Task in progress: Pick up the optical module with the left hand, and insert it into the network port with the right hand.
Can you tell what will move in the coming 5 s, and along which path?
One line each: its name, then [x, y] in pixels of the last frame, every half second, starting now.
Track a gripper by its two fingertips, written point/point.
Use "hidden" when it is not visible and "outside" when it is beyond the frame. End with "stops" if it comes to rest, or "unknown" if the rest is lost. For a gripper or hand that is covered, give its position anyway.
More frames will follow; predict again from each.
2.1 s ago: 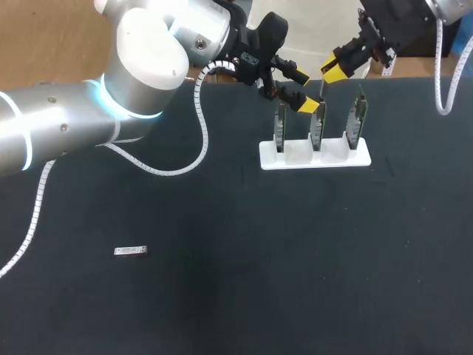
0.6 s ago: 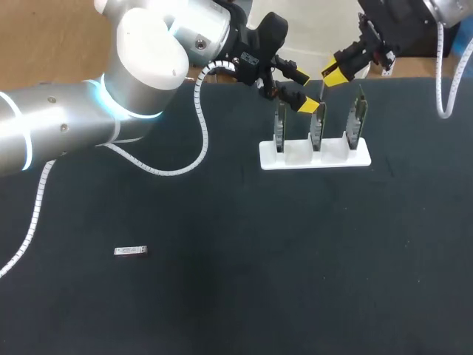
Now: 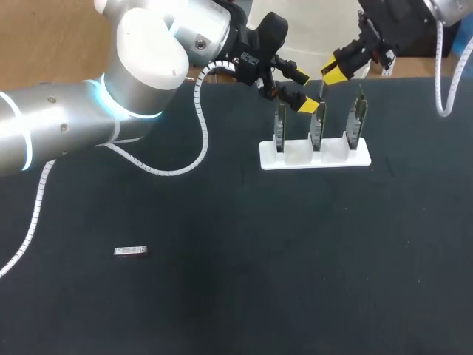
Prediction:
silver optical module: [322, 86] [322, 88] [322, 90] [321, 90] [321, 90] [321, 90] [321, 90] [321, 90] [321, 91] [321, 92] [321, 97]
robot's right gripper: [325, 79]/[323, 75] [325, 81]/[323, 76] [323, 84]/[322, 79] [323, 87]/[320, 77] [333, 91]/[323, 64] [343, 84]/[332, 58] [338, 71]/[334, 60] [327, 66]/[327, 65] [323, 72]/[323, 72] [321, 76]/[321, 75] [320, 81]/[320, 80]

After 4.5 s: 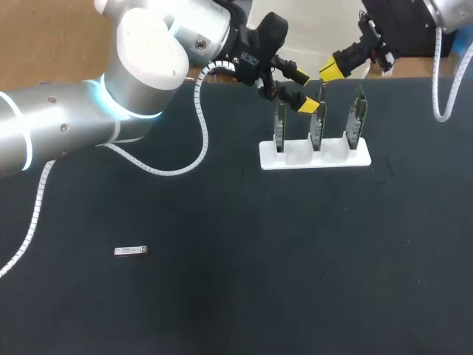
silver optical module: [321, 92] [321, 97] [320, 102] stops
robot's right gripper: [321, 76]/[321, 75] [320, 81]/[320, 80] [319, 88]/[319, 88] [319, 92]/[319, 92] [320, 84]/[320, 83] [354, 78]/[354, 77] [378, 76]/[378, 76] [381, 80]/[381, 80] [380, 84]/[380, 84] [379, 87]/[376, 81] [384, 96]/[372, 74]

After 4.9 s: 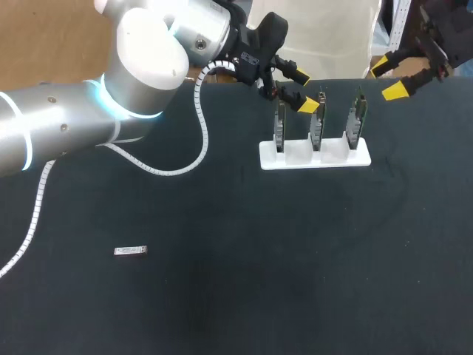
robot's left gripper: [307, 82]/[315, 106] [310, 51]/[315, 81] [253, 23]/[259, 60] [205, 30]/[215, 70] [203, 49]/[213, 91] [168, 94]/[178, 134] [138, 146]/[145, 185] [114, 190]/[120, 230] [111, 217]/[116, 257] [119, 235]/[121, 275] [123, 237]/[125, 277]

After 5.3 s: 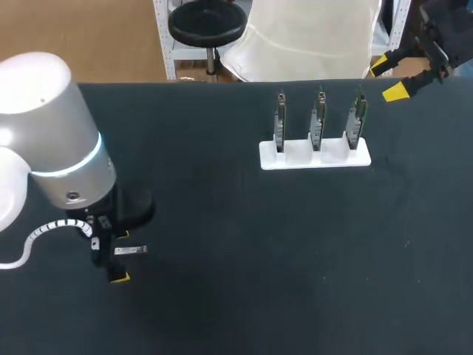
silver optical module: [131, 251] [131, 251] [135, 249] [154, 189] [183, 141] [191, 131] [220, 113] [255, 87] [285, 71] [311, 58] [333, 53]
robot's left gripper: [123, 237]/[124, 277] [123, 246]/[123, 269] [126, 250]/[126, 256] [145, 193]/[146, 198] [179, 144]/[180, 149] [183, 136]/[184, 141] [213, 117]/[214, 122] [250, 91]/[250, 96] [288, 72]/[288, 77] [305, 64]/[306, 68] [328, 64]/[330, 68]

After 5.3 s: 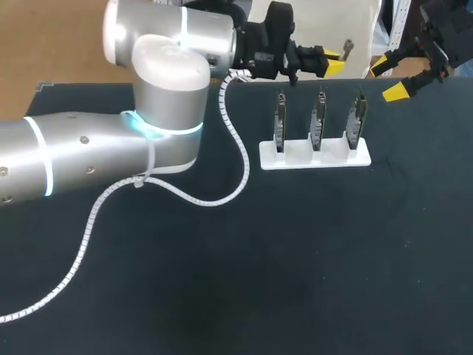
silver optical module: [345, 53] [361, 58] [366, 60] [371, 62] stops
robot's left gripper: [340, 62]/[341, 65] [355, 67]/[357, 70] [362, 70]/[364, 73] [367, 70]/[368, 74] stops
robot's right gripper: [384, 96]/[372, 74] [384, 96]/[372, 74] [384, 96]/[372, 74] [384, 96]/[372, 74] [384, 96]/[372, 74] [386, 87]/[376, 65] [387, 72]/[377, 47] [379, 73]/[368, 46] [379, 71]/[366, 44] [380, 69]/[364, 44] [374, 64]/[366, 51]

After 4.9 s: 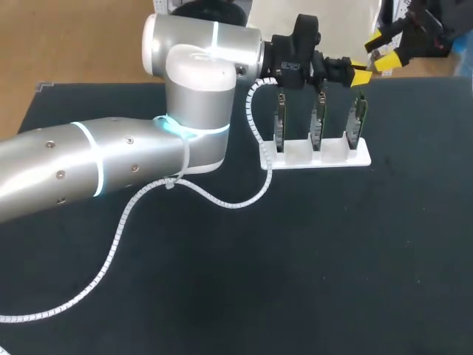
silver optical module: [371, 64] [370, 64] [369, 64] [369, 64] [367, 64] [367, 64] [368, 64] [368, 67] [367, 72] [365, 78] [364, 81]
robot's left gripper: [367, 73]/[368, 76] [366, 73]/[368, 76] [364, 65]/[371, 85] [363, 61]/[373, 88] [352, 75]/[364, 100] [349, 83]/[361, 108] [353, 81]/[365, 106] stops
robot's right gripper: [375, 66]/[365, 50] [371, 61]/[369, 57] [372, 61]/[369, 57] [372, 61]/[370, 57] [371, 60]/[368, 56] [370, 59]/[368, 55] [373, 60]/[370, 56] [373, 62]/[370, 58] [369, 68]/[367, 64] [367, 74]/[365, 70] [366, 77]/[364, 73]

